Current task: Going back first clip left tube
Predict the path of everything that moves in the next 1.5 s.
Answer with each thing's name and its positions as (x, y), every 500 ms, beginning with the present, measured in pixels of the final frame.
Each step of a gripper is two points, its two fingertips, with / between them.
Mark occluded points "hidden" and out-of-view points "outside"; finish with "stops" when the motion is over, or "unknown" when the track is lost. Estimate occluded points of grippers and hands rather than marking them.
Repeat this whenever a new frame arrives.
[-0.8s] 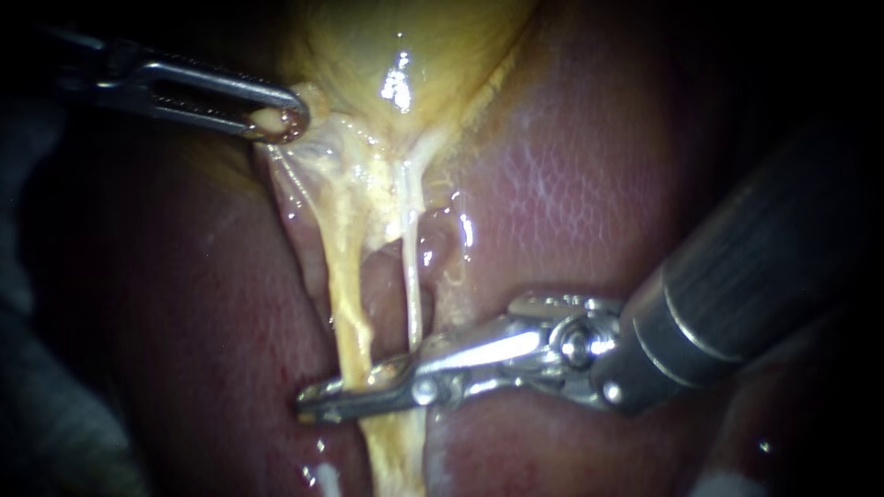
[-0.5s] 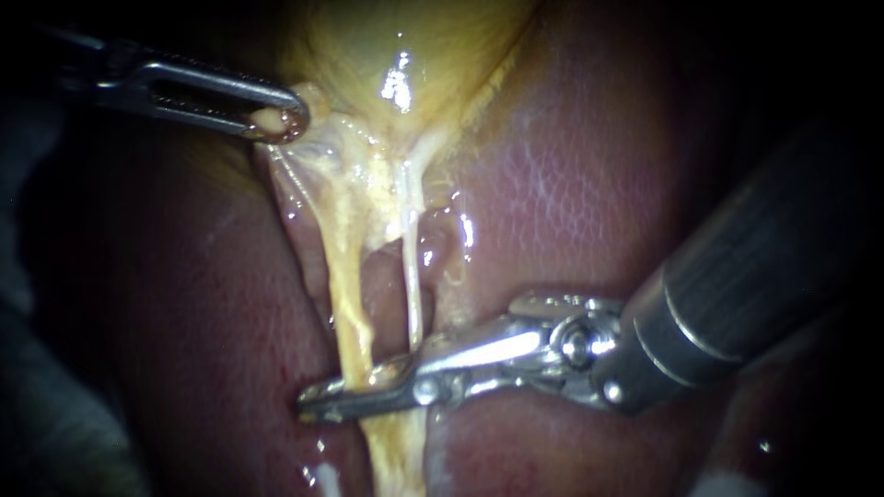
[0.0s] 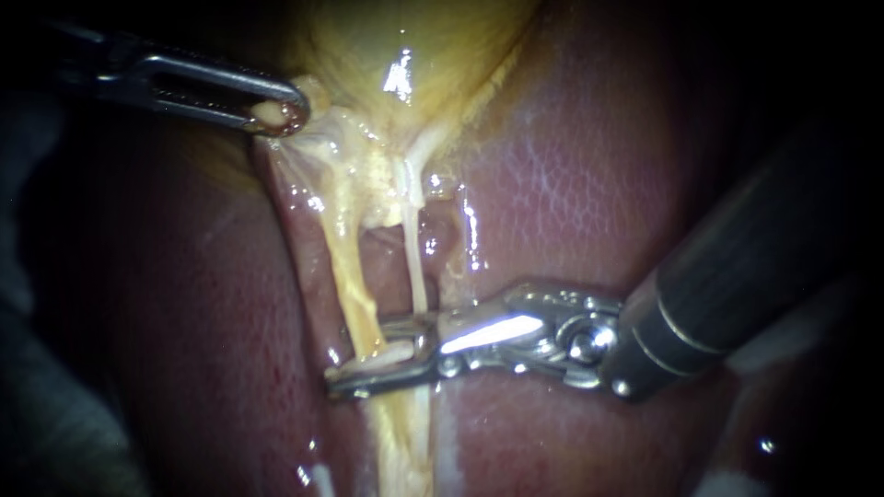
left gripper: (307, 106)/(298, 123) (306, 106)/(297, 123) (305, 106)/(297, 123) (325, 125)/(316, 142)
right gripper: (340, 338)/(329, 391) (397, 315)/(393, 389) (462, 286)/(462, 374) (510, 259)/(512, 351)

